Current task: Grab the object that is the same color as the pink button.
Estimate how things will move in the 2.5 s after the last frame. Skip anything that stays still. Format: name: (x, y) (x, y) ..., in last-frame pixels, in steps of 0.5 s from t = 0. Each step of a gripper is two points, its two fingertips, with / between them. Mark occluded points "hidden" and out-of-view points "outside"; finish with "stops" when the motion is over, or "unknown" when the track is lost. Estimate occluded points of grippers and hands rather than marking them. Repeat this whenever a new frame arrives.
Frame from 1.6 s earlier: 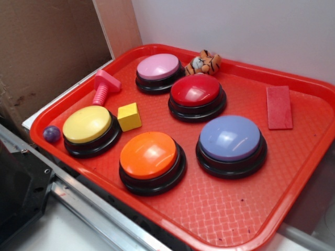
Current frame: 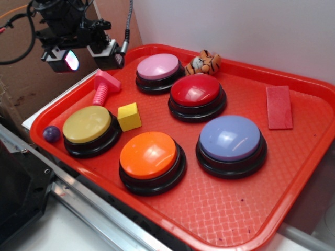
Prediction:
pink toy bolt: (106, 86) (106, 86) (106, 86) (106, 86) (102, 87) (102, 64)
robot's right gripper: (81, 70)/(118, 67) (86, 82)/(120, 76) (91, 94)/(125, 89) (95, 100)/(125, 96) (103, 98)/(121, 96) (104, 76)/(123, 78)

